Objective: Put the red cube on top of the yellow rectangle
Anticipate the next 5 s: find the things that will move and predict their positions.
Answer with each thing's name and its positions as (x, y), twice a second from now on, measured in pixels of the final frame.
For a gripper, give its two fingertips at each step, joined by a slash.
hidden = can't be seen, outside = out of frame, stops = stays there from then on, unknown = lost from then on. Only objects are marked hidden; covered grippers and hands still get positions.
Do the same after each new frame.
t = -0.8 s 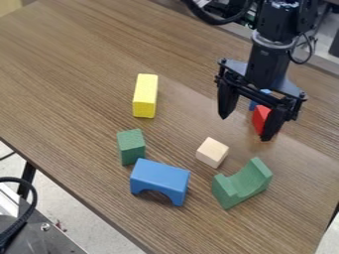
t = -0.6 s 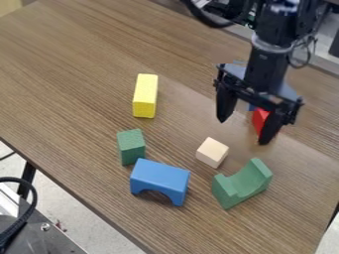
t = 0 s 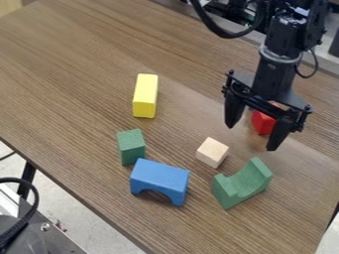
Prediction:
red cube: (268, 119) (268, 119) (268, 119) (268, 119) (268, 120) (260, 121) (252, 122) (243, 117) (201, 92) (166, 72) (154, 74)
blue triangular block: hidden hidden hidden (260, 98) (256, 94) (255, 91) stops
black robot gripper: (230, 127)/(270, 150) (238, 128)/(278, 150) (251, 113)/(291, 132) (263, 97)/(304, 114) (254, 102)/(296, 111) (235, 113)/(279, 118) (226, 120)/(270, 124) (229, 121)/(258, 123) (188, 98)/(217, 98) (152, 80)/(182, 78) (141, 82)/(170, 80)

